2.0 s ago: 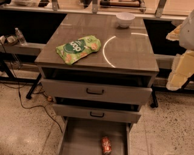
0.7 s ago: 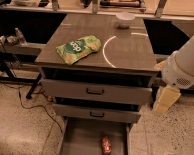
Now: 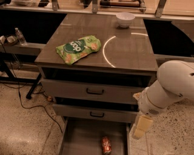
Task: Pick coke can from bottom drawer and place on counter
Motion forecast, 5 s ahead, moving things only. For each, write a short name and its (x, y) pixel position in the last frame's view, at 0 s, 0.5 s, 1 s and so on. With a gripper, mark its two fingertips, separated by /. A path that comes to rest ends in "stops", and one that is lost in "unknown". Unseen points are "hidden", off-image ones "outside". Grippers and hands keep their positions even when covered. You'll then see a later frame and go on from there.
robot gripper: (135, 138)/(133, 96) (132, 141)/(132, 100) (125, 147)/(128, 109) (115, 149)/(120, 115) (110, 149)/(118, 117) (107, 149)/(116, 120) (101, 148)/(112, 124) (101, 147)/(112, 127) (100, 148)/(111, 128) (100, 150)/(112, 133) (100, 152)/(112, 137)

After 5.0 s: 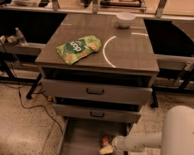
red coke can: (106, 145) (106, 145) (106, 145) (107, 145) (108, 144) (109, 142) (111, 140) (116, 139) (119, 138) (124, 136) (130, 142)
robot gripper: (100, 152)/(112, 137) (99, 154)/(114, 139) (99, 153)/(113, 140) (99, 150)/(112, 141) (102, 146)/(112, 140) (104, 144)/(113, 138) (105, 143)/(115, 136) (110, 142)/(120, 134) (113, 141)/(123, 134) (117, 140)/(128, 131) (123, 147)/(134, 137)

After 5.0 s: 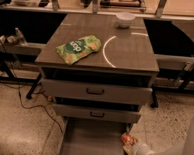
red coke can: (130, 142) (132, 142) (138, 142) (140, 137) (142, 132) (145, 123) (149, 104) (147, 96) (141, 81) (127, 59) (112, 46)
robot gripper: (123, 147)/(134, 137) (125, 147)/(137, 137) (131, 148)/(144, 137) (133, 143)/(146, 131) (135, 138)/(149, 126) (137, 129)/(152, 115) (139, 109)/(156, 96) (137, 102)/(154, 88) (132, 87)/(149, 73) (117, 67)/(135, 50) (102, 54)/(119, 37)

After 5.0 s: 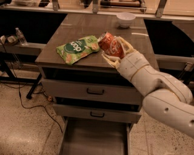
red coke can: (112, 46) (110, 43) (107, 35) (104, 27) (107, 26) (114, 32) (122, 38) (124, 42) (127, 44) (130, 46) (132, 47)
robot gripper: (102, 54)/(119, 37) (101, 51)/(118, 34) (98, 43)/(115, 27) (96, 35)/(113, 21) (98, 32)/(115, 21) (105, 37)/(122, 27) (114, 42)/(131, 33) (116, 46)/(133, 38) (115, 51)/(137, 41) (114, 55)/(143, 43) (112, 59)/(149, 45)

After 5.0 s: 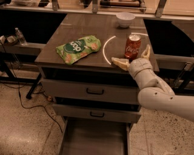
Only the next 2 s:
robot gripper: (112, 59)/(149, 45) (121, 51)/(164, 33) (131, 42)/(180, 22) (137, 37)/(191, 14) outside

